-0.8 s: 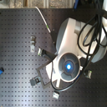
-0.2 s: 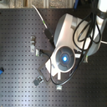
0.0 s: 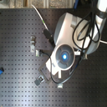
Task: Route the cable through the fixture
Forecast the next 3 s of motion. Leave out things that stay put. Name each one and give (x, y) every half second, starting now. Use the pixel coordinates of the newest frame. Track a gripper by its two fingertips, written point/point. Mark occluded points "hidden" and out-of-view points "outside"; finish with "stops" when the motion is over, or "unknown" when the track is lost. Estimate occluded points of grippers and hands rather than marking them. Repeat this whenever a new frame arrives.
white cable with colored bands: (63, 49) (63, 45) (63, 44) (63, 44) (62, 43) stops
robot's right gripper: (60, 54)/(60, 53) (60, 50)/(61, 49) (60, 50)/(61, 49) (58, 48)/(59, 48) (58, 47)/(59, 47) (58, 47)/(59, 47) (58, 47)/(58, 46)

